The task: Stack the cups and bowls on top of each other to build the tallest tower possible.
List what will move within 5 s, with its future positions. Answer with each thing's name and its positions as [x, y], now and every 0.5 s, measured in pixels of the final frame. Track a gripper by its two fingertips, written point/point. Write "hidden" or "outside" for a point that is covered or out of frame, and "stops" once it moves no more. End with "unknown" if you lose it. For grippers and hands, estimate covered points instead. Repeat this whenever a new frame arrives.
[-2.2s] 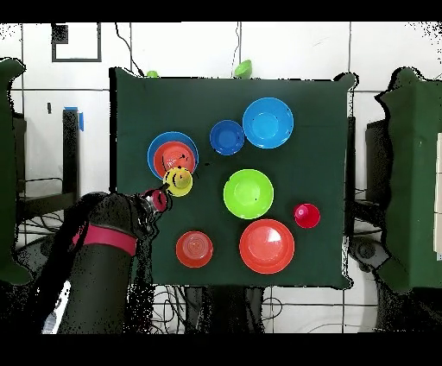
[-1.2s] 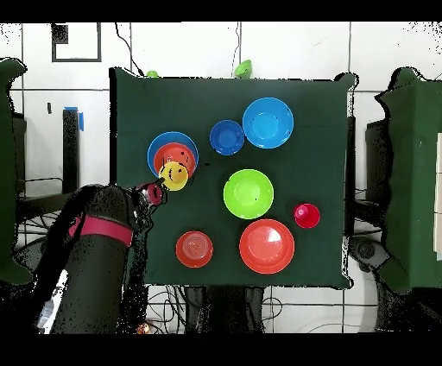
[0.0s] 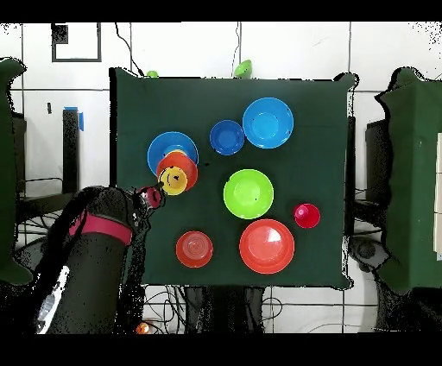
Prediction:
pale yellow cup: [173, 180] [166, 170] [172, 151] [193, 143] [193, 142] [183, 142] [167, 140] hidden hidden hidden hidden
small red bowl: [178, 171] [176, 172] [179, 189] [185, 196] stops
bright yellow cup: [176, 162] [176, 162] [177, 155] [178, 155] [178, 155] [178, 155] [174, 152] [172, 161] [170, 166] [166, 161] [166, 162]
gripper: [161, 183]/[161, 183] [152, 170]/[152, 170] [156, 153]/[156, 153] [182, 141]/[182, 141] [182, 141]/[182, 141] [168, 141]/[168, 141] [157, 142]/[171, 141] [159, 145]/[173, 144] stops

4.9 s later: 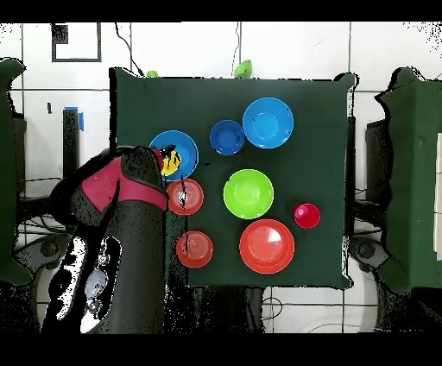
gripper: [159, 145]/[173, 145] [160, 145]/[174, 145] [173, 157]/[188, 158] [204, 171]/[219, 173] [220, 176]/[235, 178] [241, 184]/[256, 183] [271, 185]/[286, 183] [273, 188]/[287, 185] [261, 188]/[274, 183] [258, 186]/[271, 181] [266, 181]/[279, 176]

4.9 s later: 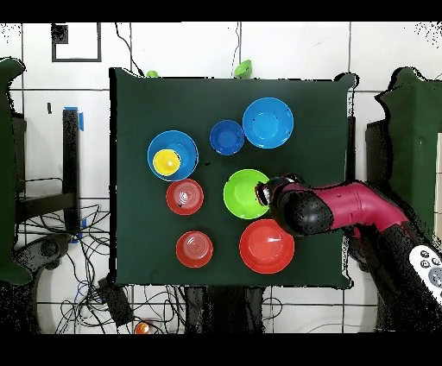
red cup: hidden hidden [307, 215] [307, 215] [307, 215] [302, 215] [298, 214] [296, 215] [296, 217] [298, 215] [301, 213]
gripper: [265, 182]/[278, 177] [276, 180]/[290, 175] [291, 187]/[305, 182] [303, 199]/[317, 195] [302, 209]/[315, 205] [295, 214]/[307, 209] [286, 214]/[297, 209] [294, 214]/[294, 214] [293, 215]/[293, 215] [292, 215]/[298, 212] [295, 213]/[303, 210]

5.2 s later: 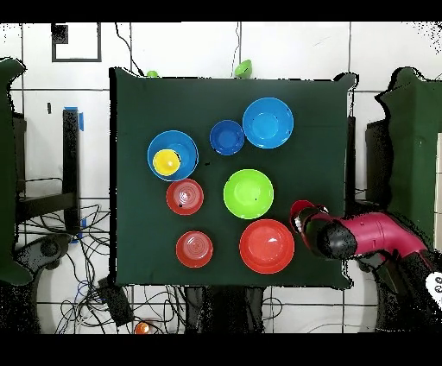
red cup: [303, 212] [306, 209] [310, 212] [313, 216] stops
gripper: [297, 212]/[306, 208] [300, 210]/[311, 206] [304, 218]/[316, 213] [310, 230]/[321, 225] [320, 232]/[332, 226] [332, 230]/[344, 224] [323, 219]/[336, 213] [313, 212]/[325, 207] [304, 212]/[316, 207] [304, 208]/[316, 202] [308, 204]/[319, 198]

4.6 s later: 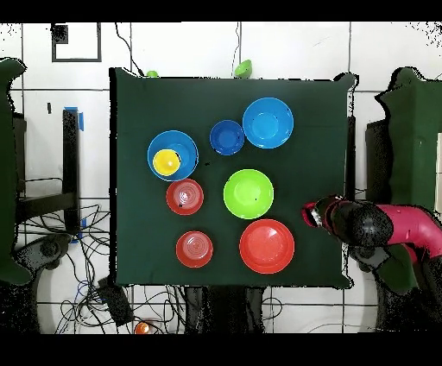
gripper: [306, 206]/[317, 200] [309, 204]/[320, 197] [313, 204]/[324, 197] [315, 204]/[327, 197] [309, 208]/[320, 201] [307, 211]/[317, 204] [319, 216]/[330, 210] [341, 221]/[350, 215] [352, 236]/[352, 236] [349, 252]/[352, 251] [339, 258]/[350, 252]

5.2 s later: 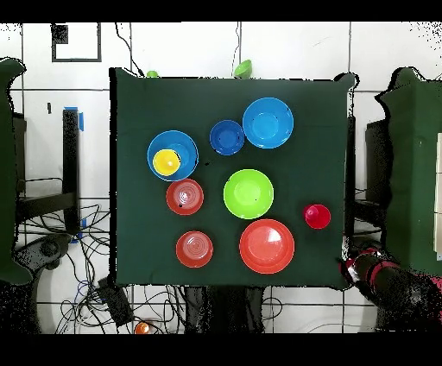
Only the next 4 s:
gripper: [337, 257]/[349, 251] [331, 249]/[342, 241] [326, 241]/[337, 233] [316, 219]/[326, 211] [314, 213]/[325, 205] [316, 214]/[327, 206] [314, 212]/[324, 204] stops

